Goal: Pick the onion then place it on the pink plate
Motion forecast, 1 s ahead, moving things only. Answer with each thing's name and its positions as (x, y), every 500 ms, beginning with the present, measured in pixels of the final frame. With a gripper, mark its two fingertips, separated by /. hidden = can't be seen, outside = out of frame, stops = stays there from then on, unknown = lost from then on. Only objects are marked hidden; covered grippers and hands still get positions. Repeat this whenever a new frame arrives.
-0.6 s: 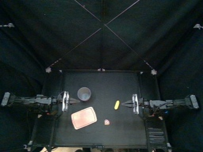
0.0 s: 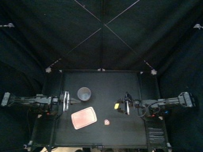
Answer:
right gripper: (117, 102)/(116, 110) (111, 113)/(114, 122) (106, 118)/(109, 126)

